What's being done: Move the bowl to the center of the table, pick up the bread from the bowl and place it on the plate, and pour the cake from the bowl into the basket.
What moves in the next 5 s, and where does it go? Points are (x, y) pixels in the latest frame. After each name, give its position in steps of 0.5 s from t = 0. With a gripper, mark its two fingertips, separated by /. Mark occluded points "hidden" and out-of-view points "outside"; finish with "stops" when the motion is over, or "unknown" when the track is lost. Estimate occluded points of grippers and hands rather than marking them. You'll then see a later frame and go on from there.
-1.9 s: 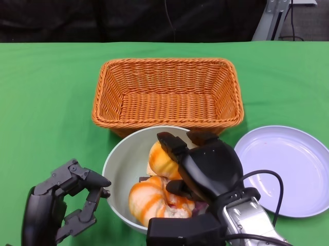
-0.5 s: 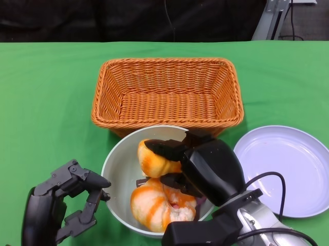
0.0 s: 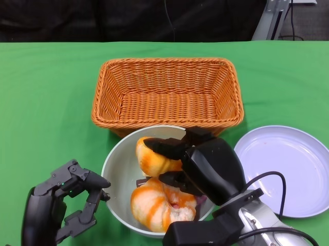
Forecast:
golden horn-shaped bread roll: (164, 158) (163, 140) (196, 129) (232, 128) (266, 135) (274, 143) (274, 153) (275, 162) (278, 163) (281, 165) (284, 166)
left gripper: (108, 198)/(109, 185) (106, 195)/(107, 182) (104, 194)/(105, 181) (101, 194)/(101, 181) (97, 195)/(97, 181) (97, 196)/(96, 183) (96, 198)/(96, 184) (96, 199)/(96, 186) stops
right gripper: (160, 177)/(144, 141) (161, 161)/(150, 121) (193, 150)/(185, 109) (227, 149)/(223, 109) (260, 155)/(259, 116) (268, 163)/(265, 127) (269, 173)/(264, 140) (271, 182)/(263, 152) (270, 186)/(263, 148) (269, 190)/(264, 144) (267, 194)/(264, 140)

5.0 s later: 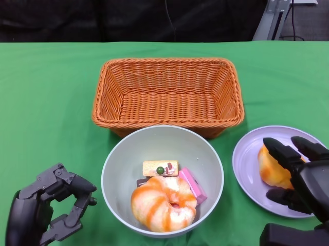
striped ring-shaped croissant: (163, 204) (163, 204) (163, 204) (163, 204) (163, 204) (163, 204) (163, 204) (163, 204) (163, 204) (170, 200) (170, 200)
gray bowl: (162, 181) (162, 181) (162, 181) (162, 181) (162, 181) (162, 181) (162, 181) (162, 181) (162, 181) (171, 178) (171, 178)
left gripper: (96, 202)/(96, 189) (96, 203)/(97, 190) (97, 204)/(98, 191) (97, 204)/(99, 192) (98, 205)/(100, 192) (100, 206)/(102, 192) (102, 204)/(105, 191) (104, 203)/(107, 189) (104, 201)/(107, 188) (113, 193)/(118, 179) (113, 192)/(117, 178)
right gripper: (267, 194)/(264, 140) (251, 190)/(241, 130) (235, 185)/(217, 120) (218, 181)/(194, 111) (207, 185)/(179, 121) (197, 190)/(166, 132) (190, 195)/(153, 145) (182, 198)/(142, 155) (176, 195)/(136, 154) (188, 196)/(149, 155) (187, 204)/(147, 166)

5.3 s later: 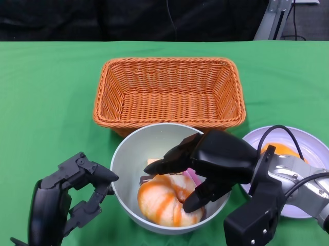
striped ring-shaped croissant: (170, 200) (165, 203) (163, 204) (163, 204) (163, 204) (162, 205) (161, 205) (159, 207) (155, 203) (151, 192) (158, 176)
gray bowl: (171, 178) (164, 181) (162, 181) (162, 181) (162, 181) (161, 182) (160, 182) (160, 182) (159, 183) (158, 184) (157, 185)
yellow cake slice: (165, 167) (161, 169) (160, 169) (160, 169) (159, 170) (157, 170) (156, 171) (155, 171) (153, 171) (148, 171) (145, 171)
left gripper: (114, 192)/(118, 178) (113, 184)/(120, 170) (114, 180)/(123, 167) (119, 179)/(128, 167) (122, 174)/(131, 163) (109, 165)/(117, 153) (79, 152)/(84, 137) (70, 148)/(74, 132) (69, 148)/(73, 131) (69, 149)/(73, 133) (68, 151)/(73, 135)
right gripper: (185, 209)/(145, 170) (187, 211)/(148, 173) (184, 211)/(147, 172) (178, 201)/(143, 164) (174, 204)/(141, 171) (172, 207)/(138, 176) (170, 207)/(137, 178) (167, 205)/(134, 182) (163, 198)/(131, 180) (160, 184)/(128, 167) (169, 169)/(136, 150)

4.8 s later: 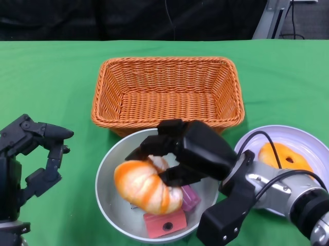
striped ring-shaped croissant: (149, 184) (173, 164) (197, 143) (221, 123) (266, 118) (293, 134) (290, 144) (288, 153) (286, 161) (287, 159) (288, 154)
left gripper: (69, 150)/(73, 134) (68, 152)/(72, 136) (66, 155)/(71, 138) (65, 157)/(69, 140) (65, 158)/(68, 142) (64, 160)/(67, 143) (64, 161)/(68, 144) (65, 161)/(69, 146) (66, 162)/(69, 147) stops
right gripper: (159, 176)/(125, 160) (184, 158)/(153, 136) (210, 140)/(181, 112) (235, 122)/(208, 88) (284, 121)/(260, 83) (309, 136)/(290, 100) (306, 145)/(284, 112) (302, 154)/(279, 123) (300, 161)/(274, 132) (303, 160)/(276, 130) (303, 156)/(277, 124)

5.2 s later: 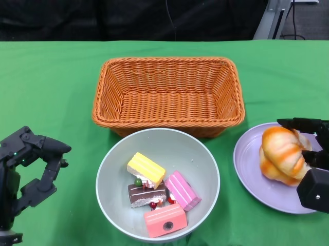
striped ring-shaped croissant: (288, 152) (291, 152) (294, 152) (296, 152) (295, 151) (293, 146) (291, 143) (297, 144) (302, 147) (303, 147) (303, 152)
right gripper: (302, 154)/(278, 121) (305, 155)/(280, 121) (307, 155)/(283, 119) (310, 152)/(287, 114) (310, 149)/(289, 110) (303, 142)/(285, 102) (300, 139)/(277, 97) (306, 142)/(273, 99) (311, 146)/(270, 105) (309, 144)/(268, 100) (307, 138)/(269, 97)

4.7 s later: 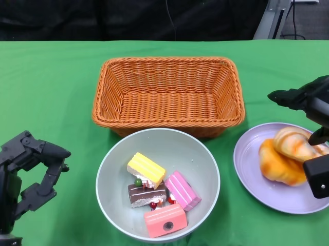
striped ring-shaped croissant: (303, 147) (302, 156) (302, 162) stops
left gripper: (68, 169)/(70, 154) (68, 168)/(70, 153) (68, 168)/(70, 153) (68, 168)/(70, 154) (71, 170)/(74, 156) (77, 173)/(81, 160) (83, 176)/(88, 163) (96, 186)/(96, 170) (112, 200)/(104, 179) (128, 214)/(113, 188) (131, 219)/(113, 192)
right gripper: (309, 142)/(268, 96) (306, 136)/(270, 98) (299, 122)/(275, 86) (289, 103)/(288, 65) (284, 106)/(297, 76) (279, 130)/(289, 105) (274, 155)/(282, 133) (271, 163)/(277, 144) (268, 161)/(275, 141) (266, 160)/(273, 139) (263, 160)/(270, 139)

